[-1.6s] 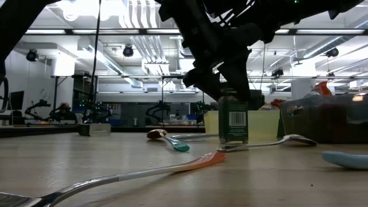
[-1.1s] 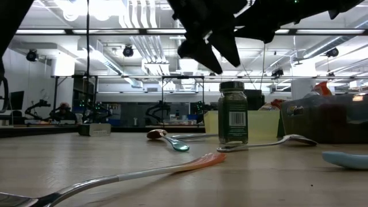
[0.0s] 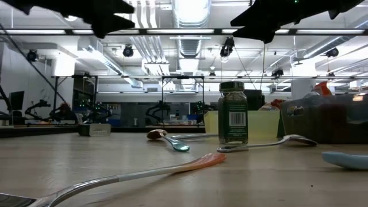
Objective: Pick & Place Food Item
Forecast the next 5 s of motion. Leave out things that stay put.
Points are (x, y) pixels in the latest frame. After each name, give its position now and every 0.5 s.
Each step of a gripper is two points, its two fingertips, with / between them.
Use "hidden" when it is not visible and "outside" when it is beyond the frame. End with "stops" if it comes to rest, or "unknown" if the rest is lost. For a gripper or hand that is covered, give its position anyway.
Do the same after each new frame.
robot's left gripper: (135, 24)/(133, 11) (112, 31)/(107, 19) (112, 31)/(107, 19) (112, 31)/(107, 19) (112, 31)/(107, 19) (112, 31)/(107, 19) (112, 31)/(107, 19) (112, 31)/(107, 19) (112, 31)/(107, 19) (112, 31)/(107, 19) (111, 36)/(106, 25)
robot's right gripper: (230, 25)/(232, 35) (230, 25)/(232, 35) (230, 25)/(232, 35) (230, 25)/(232, 35) (230, 25)/(232, 35) (230, 25)/(232, 35) (230, 25)/(232, 35) (231, 22)/(231, 34) (239, 30)/(232, 43) (235, 75)/(226, 83) (232, 73)/(223, 82)

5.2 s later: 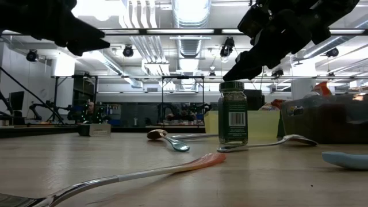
green-labelled spice jar: (233, 113) (233, 113) (233, 113) (232, 113) (232, 113) (231, 104) (251, 69) (292, 53) (319, 60) (331, 73) (343, 86)
robot's left gripper: (110, 44)/(104, 35) (101, 69)/(93, 66) (93, 82)/(83, 83) stops
robot's right gripper: (233, 71)/(224, 81) (232, 93)/(223, 98) (228, 110)/(220, 113) (226, 109)/(221, 111) (226, 109)/(221, 111) (225, 100)/(220, 103) (243, 64)/(241, 70) (282, 47)/(285, 53) (316, 55)/(326, 58) (341, 79)/(355, 80) (331, 83)/(349, 83)

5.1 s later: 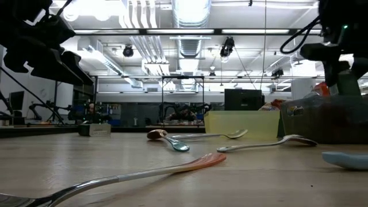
green-labelled spice jar: (346, 89) (341, 95) (338, 107) (341, 114) stops
robot's right gripper: (330, 85)/(348, 84) (324, 90)/(343, 88) (322, 100)/(342, 97) (327, 110)/(351, 104) (328, 109)/(352, 103) (327, 106)/(357, 97) (323, 97)/(357, 88) (291, 73)/(318, 70) (253, 47)/(272, 50) (225, 36)/(237, 44) (230, 35)/(231, 46)

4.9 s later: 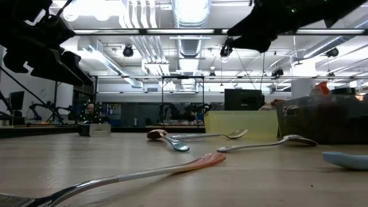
robot's left gripper: (93, 83)/(82, 84) (93, 83)/(82, 84) (93, 83)/(82, 84) (93, 83)/(82, 84) (93, 82)/(82, 85) (101, 70)/(99, 57) (101, 71)/(107, 57) (102, 97)/(115, 92) (95, 117)/(110, 116) (102, 127)/(118, 125) (113, 127)/(125, 117)
robot's right gripper: (226, 35)/(227, 46) (242, 33)/(241, 44) stops

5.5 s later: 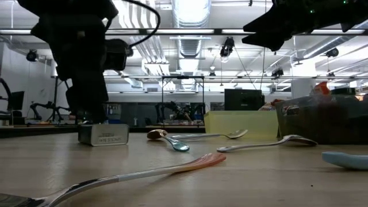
rectangular spice tin: (103, 135) (103, 135) (103, 135) (111, 135) (137, 136) (178, 138) (198, 140) (202, 141) stops
teal-handled spoon: (168, 140) (168, 140) (168, 140) (168, 140) (171, 140) (184, 139) (189, 139) stops
robot's left gripper: (104, 120)/(104, 101) (98, 105)/(101, 89) (78, 122)/(90, 114) (89, 131)/(103, 114) (108, 145)/(120, 128) (158, 143)/(170, 124) (194, 140)/(206, 117) (184, 98)/(193, 79) (152, 55)/(153, 40) (114, 40)/(109, 23) (109, 40)/(104, 22)

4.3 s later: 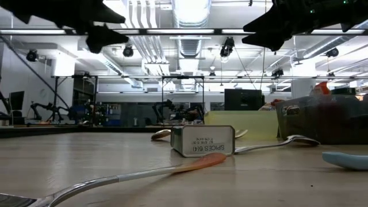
robot's left gripper: (129, 39)/(125, 22) (109, 39)/(104, 22) (110, 40)/(104, 22) (109, 41)/(104, 23) stops
robot's right gripper: (242, 30)/(241, 42) (242, 30)/(241, 42) (242, 30)/(241, 42) (242, 30)/(241, 42) (242, 30)/(241, 42) (242, 31)/(241, 42) (242, 27)/(241, 43) (228, 14)/(231, 37) (213, 20)/(229, 43) (181, 29)/(208, 51) (178, 71)/(214, 87)

